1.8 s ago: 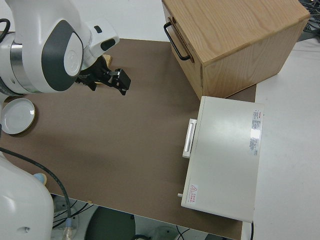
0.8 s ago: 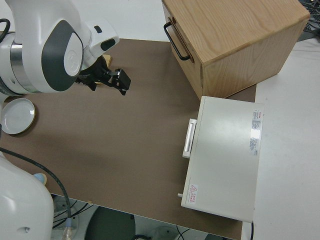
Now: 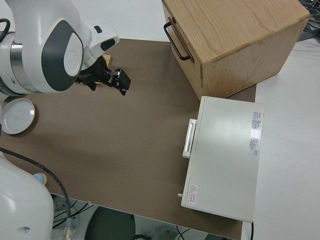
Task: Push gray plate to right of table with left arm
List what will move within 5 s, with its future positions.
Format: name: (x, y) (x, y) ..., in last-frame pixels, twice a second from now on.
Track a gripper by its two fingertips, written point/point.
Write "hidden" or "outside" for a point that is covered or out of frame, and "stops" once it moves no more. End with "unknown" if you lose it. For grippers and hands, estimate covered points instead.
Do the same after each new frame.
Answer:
gray plate: (18, 116) (18, 116) (18, 116) (18, 116) (18, 116) (18, 117) (19, 118) (31, 121) (43, 123) (56, 127) (69, 130)
left gripper: outside outside outside outside (5, 120)/(3, 122) (5, 122)/(3, 124) (6, 124)/(5, 126) (18, 126)/(16, 128) (30, 128)/(28, 130) (42, 132)/(41, 134) (54, 137)/(53, 138)

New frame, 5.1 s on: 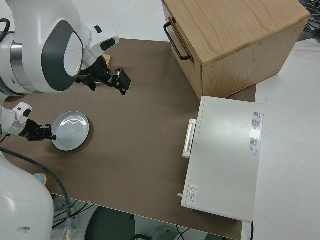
gray plate: (70, 131) (81, 132) (91, 134) (98, 135) stops
left gripper: (56, 137)/(54, 139) (66, 140)/(65, 141) (76, 142)/(75, 143) (84, 141)/(80, 144) (85, 135)/(76, 143) (86, 131)/(73, 142) outside outside outside outside outside

